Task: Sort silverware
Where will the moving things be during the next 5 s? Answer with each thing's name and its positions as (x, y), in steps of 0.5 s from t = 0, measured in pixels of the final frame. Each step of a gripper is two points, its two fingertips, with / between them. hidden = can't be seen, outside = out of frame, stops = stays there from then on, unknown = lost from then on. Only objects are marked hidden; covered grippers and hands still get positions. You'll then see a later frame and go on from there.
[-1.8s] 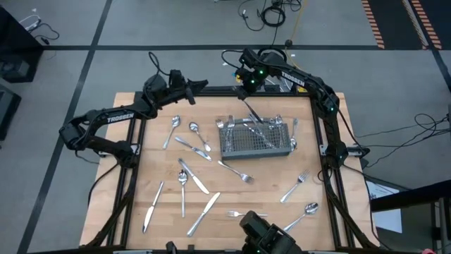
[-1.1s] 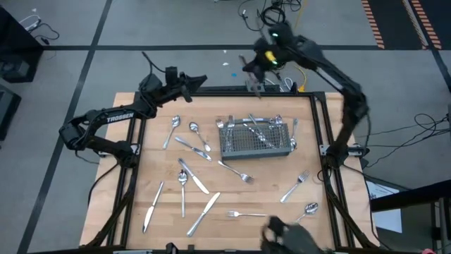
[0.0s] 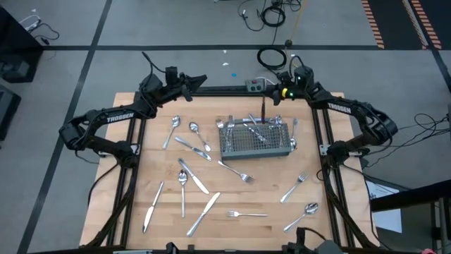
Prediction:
silver table knife: (264, 105) (265, 115) (266, 124) (266, 127) (268, 129) (268, 132) (268, 133) (267, 135) (267, 137) (265, 139) (260, 132)
robot's right gripper: (261, 91)/(261, 91) (261, 106)/(261, 106) (260, 120)/(260, 119) (260, 122)/(262, 121) (262, 124)/(265, 119) (257, 106)/(259, 100) (263, 119)/(263, 112) (261, 133)/(261, 126) (265, 137)/(265, 135) (265, 138)/(264, 137) (261, 130)/(261, 129)

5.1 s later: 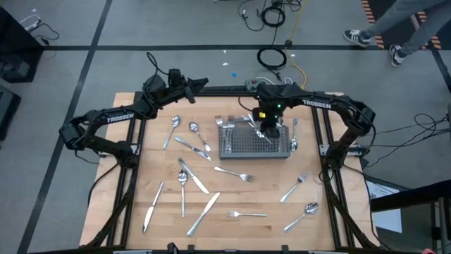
gray cutlery basket: (254, 139) (251, 139) (248, 139) (246, 139) (246, 141) (247, 143) (247, 147) (247, 145) (247, 141) (247, 138) (247, 134)
silver table knife: (259, 130) (254, 127) (249, 124) (245, 122) (245, 122) (245, 123) (245, 129) (245, 127) (245, 123) (246, 121) (246, 119)
robot's left gripper: (208, 79)/(208, 80) (212, 89)/(212, 89) (228, 108)/(228, 108) (225, 115)/(225, 115) (225, 121)/(225, 123) (224, 132)/(224, 135) (225, 142)/(225, 143) (226, 132)/(226, 133) (226, 128)/(226, 130) (225, 123)/(225, 125) (227, 122)/(227, 123)
robot's right gripper: (261, 129)/(260, 128) (253, 129)/(253, 128) (252, 128)/(252, 127) (252, 129)/(252, 128) (252, 130)/(252, 129) (252, 130)/(252, 129) (252, 131)/(251, 130) (251, 128)/(251, 127) stops

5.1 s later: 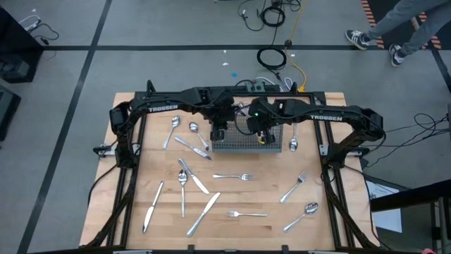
gray cutlery basket: (247, 133) (245, 132) (246, 118) (246, 115) (243, 118) stops
silver table knife: (246, 119) hidden hidden hidden hidden hidden (223, 124) stops
robot's left gripper: (227, 123)/(227, 124) (226, 128)/(225, 129) (225, 123)/(225, 123) (227, 122)/(227, 122) (225, 125)/(225, 130) (227, 107)/(228, 114) (209, 51)/(211, 57) (216, 61)/(217, 65) (211, 58)/(212, 62) stops
robot's right gripper: (253, 126)/(253, 126) (253, 133)/(253, 133) (254, 136)/(254, 136) (256, 142)/(256, 142) (255, 147)/(255, 146) (252, 150)/(250, 143) (259, 124)/(260, 116) (263, 107)/(264, 100) (243, 99)/(243, 92) (245, 104)/(244, 97) (245, 105)/(245, 105)

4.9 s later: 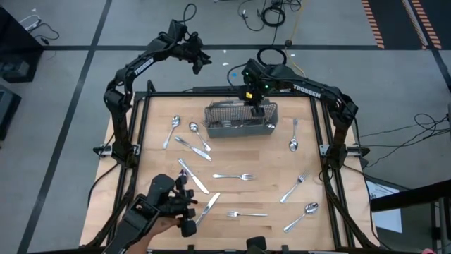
gray cutlery basket: (241, 119) (249, 108) (256, 98) (258, 96) (253, 106) (252, 105) (256, 98) (250, 102) (242, 106) (242, 99) (241, 97)
silver table knife: (223, 125) (229, 121) (235, 116) (237, 115) (235, 117) (235, 117) (236, 116) (235, 125) (231, 141) stops
robot's left gripper: (210, 57)/(211, 61) (209, 57)/(211, 61) (209, 57)/(211, 61) (209, 57)/(211, 61) (208, 60)/(210, 64) (207, 62)/(209, 66) (208, 62)/(209, 65) (207, 64)/(208, 67) (206, 65)/(207, 69) (206, 63)/(207, 67) (205, 61)/(206, 65)
robot's right gripper: (244, 104)/(244, 104) (248, 104)/(248, 104) (254, 80)/(254, 80) (265, 80)/(265, 80) (257, 87)/(257, 87) (251, 91)/(251, 91) (261, 80)/(261, 80) (253, 93)/(253, 93) (245, 90)/(245, 90) (243, 82)/(243, 82) (242, 83)/(242, 83)

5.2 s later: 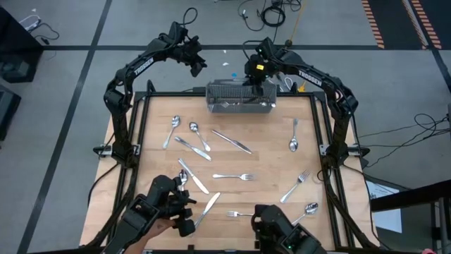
silver table knife: (232, 142) (232, 142) (232, 142) (232, 142) (232, 142) (232, 142) (232, 142) (232, 142) (233, 143) (235, 153) (239, 157)
robot's left gripper: (205, 61)/(206, 65) (205, 61)/(206, 64) (202, 53)/(204, 57) (206, 106)/(203, 111) (216, 122)/(215, 126) (218, 127)/(217, 132) (217, 124)/(218, 128) (225, 129)/(225, 129) (222, 135)/(222, 135) (221, 149)/(221, 149) (223, 152)/(223, 152)
robot's right gripper: (242, 84)/(242, 81) (243, 84)/(243, 75) (243, 63)/(245, 51) (259, 110)/(259, 102) (262, 133)/(263, 125) (257, 137)/(258, 130) (257, 140)/(258, 133) (257, 140)/(258, 133) (257, 143)/(258, 136) (257, 149)/(258, 142) (255, 156)/(256, 148)

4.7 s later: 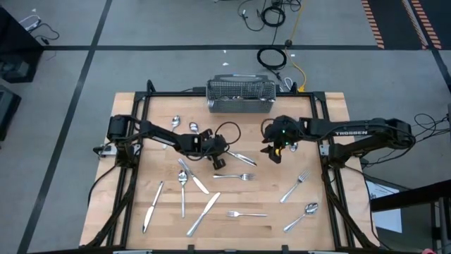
robot's left gripper: (223, 150)/(223, 150) (226, 154)/(226, 154) (228, 153)/(228, 153) (228, 152)/(228, 152) (229, 151)/(229, 151) (230, 131)/(230, 132) (234, 147)/(234, 147) (230, 150)/(230, 150) (228, 151)/(228, 151) (229, 154)/(229, 154) (228, 155)/(228, 155)
robot's right gripper: (260, 151)/(261, 143) (251, 160)/(251, 151) (243, 162)/(244, 154) (237, 163)/(238, 155) (241, 159)/(241, 158) (245, 154)/(246, 154) (252, 144)/(252, 144) (266, 137)/(266, 137) (267, 138)/(267, 138) (267, 145)/(267, 144) (268, 156)/(270, 147)

